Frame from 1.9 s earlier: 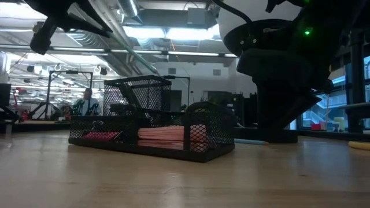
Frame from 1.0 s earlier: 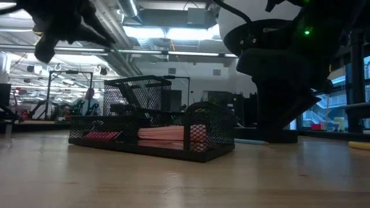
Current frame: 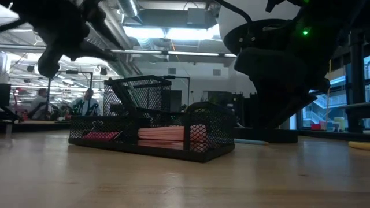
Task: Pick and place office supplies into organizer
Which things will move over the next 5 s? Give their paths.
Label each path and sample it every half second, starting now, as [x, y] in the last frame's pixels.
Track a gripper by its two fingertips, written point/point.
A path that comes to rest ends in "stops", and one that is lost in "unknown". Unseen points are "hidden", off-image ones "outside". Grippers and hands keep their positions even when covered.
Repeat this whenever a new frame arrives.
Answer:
robot's left gripper: [123, 51]/[117, 59] [127, 36]/[121, 47] [111, 33]/[106, 36] [116, 23]/[112, 20] [120, 48]/[117, 46] [121, 57]/[120, 56] [120, 59]/[119, 58] [120, 63]/[119, 62] [120, 73]/[119, 72] stops
robot's right gripper: [258, 128]/[271, 126] [257, 127]/[270, 126] [255, 127]/[268, 126] [251, 128]/[264, 127] [273, 91]/[283, 91] [288, 85]/[299, 85] [289, 91]/[294, 99] [282, 111]/[282, 114] [269, 139]/[272, 138] [264, 148]/[268, 147] [270, 151]/[270, 151]

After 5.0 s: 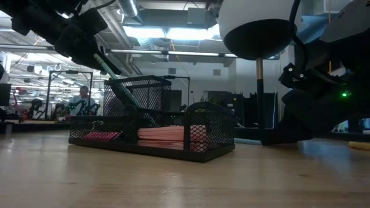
green pencil: [128, 92] [128, 92] [128, 92] [128, 92] [129, 92] [130, 92] [132, 92] [136, 92] [137, 91] [139, 91] [141, 91]
light blue pencil: [242, 141] [238, 141] [235, 141] [232, 140] hidden hidden hidden hidden hidden hidden hidden
black mesh desk organizer: [152, 123] [152, 123] [152, 123] [152, 123] [155, 124] [157, 124] [160, 124] [164, 125] [167, 125] [169, 126] [172, 126]
robot's left gripper: [121, 73]/[120, 73] [123, 73]/[121, 74] [130, 95]/[126, 97] [146, 122]/[143, 124] [155, 137]/[151, 139] [159, 135]/[155, 137] [161, 138]/[157, 140] [161, 139]/[158, 141] [165, 137]/[161, 139] [174, 128]/[171, 131] [171, 131]/[171, 131]
robot's right gripper: [270, 151]/[270, 151] [267, 151]/[268, 151] [254, 149]/[254, 149] [242, 145]/[242, 145] [241, 145]/[242, 145] [244, 148]/[244, 148] [241, 148]/[241, 148] [247, 152]/[247, 152] stops

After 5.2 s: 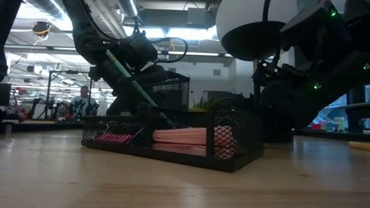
green pencil: [142, 91] [142, 91] [142, 91] [142, 91] [142, 91] [142, 91] [143, 91] [151, 91] [154, 90] stops
light blue pencil: hidden hidden hidden hidden [139, 63] [144, 78] [144, 77] [153, 71] [157, 80] stops
black mesh desk organizer: [173, 126] [173, 126] [173, 126] [173, 126] [173, 126] [173, 126] [175, 126] [185, 128] [190, 129] stops
robot's left gripper: [171, 131]/[171, 131] [173, 124]/[172, 124] [168, 91]/[167, 92] [123, 48]/[123, 48] [106, 50]/[106, 50] [118, 65]/[118, 65] [119, 58]/[118, 58] [127, 59]/[126, 60] [132, 66]/[131, 66] [137, 62]/[136, 64] [141, 60]/[134, 64]
robot's right gripper: [247, 152]/[247, 152] [243, 148]/[245, 147] [261, 117]/[259, 120] [277, 124]/[275, 127] [274, 122]/[273, 126] stops

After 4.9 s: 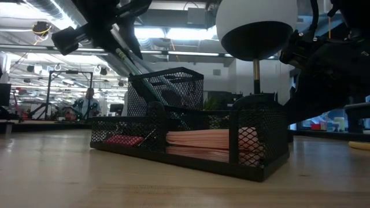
light blue pencil: [158, 80] [158, 81] [158, 82] [157, 83] [157, 83] [157, 83] [157, 83] [157, 83] [157, 83] [157, 83] [166, 77]
black mesh desk organizer: [190, 129] [190, 129] [190, 129] [190, 129] [190, 129] [190, 129] [190, 129] [190, 129] [190, 129] [190, 129] [201, 131]
robot's left gripper: [141, 60]/[135, 64] [142, 56]/[134, 62] [131, 63]/[127, 65] [123, 36]/[120, 34] [126, 55]/[121, 47] [127, 76]/[125, 66] [137, 82]/[135, 71] [146, 73]/[143, 62] [145, 68]/[144, 63] [145, 66]/[144, 66] [150, 48]/[150, 48]

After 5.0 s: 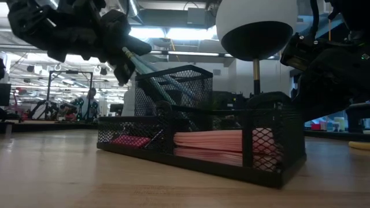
green pencil: [161, 90] [164, 90] [164, 90] [164, 90] [164, 90] [164, 90] [164, 90] [164, 90] [164, 90] [169, 89] [152, 84]
light blue pencil: [166, 77] [164, 82] [164, 83] [165, 85] [168, 89] [168, 90] [168, 91] [168, 91] [168, 91] [172, 91] [145, 72]
black mesh desk organizer: [201, 131] [205, 132] [205, 132] [205, 132] [205, 132] [205, 132] [205, 132] [205, 132] [205, 132] [209, 131] [205, 124]
robot's left gripper: [150, 48]/[150, 48] [156, 43]/[156, 43] [155, 39]/[155, 39] [154, 35]/[154, 35] [152, 36]/[151, 34] [156, 39]/[153, 33] [152, 51]/[149, 46] [152, 53]/[148, 49] [151, 54]/[148, 50] [151, 54]/[148, 50] [150, 56]/[147, 53]
robot's right gripper: [275, 127]/[274, 128] [276, 127]/[275, 128] [276, 128]/[275, 129] [276, 128]/[275, 129] [276, 128]/[275, 129] [256, 88]/[255, 100] [250, 54]/[253, 71] [253, 80]/[257, 94] [259, 96]/[262, 108] [272, 134]/[271, 138] [252, 135]/[252, 135]

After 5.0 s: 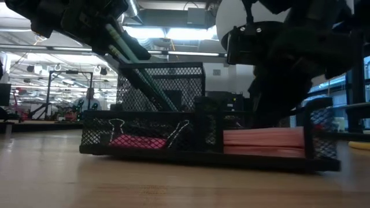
green pencil: [152, 84] [142, 84] [132, 84] [133, 87] [137, 92] stops
light blue pencil: [145, 72] [137, 73] [129, 75] [132, 81] [137, 88] stops
black mesh desk organizer: [205, 124] [193, 122] [181, 121] [179, 121] stops
robot's left gripper: [150, 56]/[147, 53] [150, 56]/[147, 53] [150, 56]/[147, 53] [150, 56]/[147, 53] [150, 56]/[147, 53] [150, 57]/[147, 54] [148, 60]/[145, 57] stops
robot's right gripper: [252, 135]/[252, 135] [226, 126]/[226, 126] [227, 126]/[226, 126] [228, 125]/[226, 125] [230, 117]/[227, 119] [281, 94]/[287, 95] [334, 77]/[342, 72] outside outside outside outside

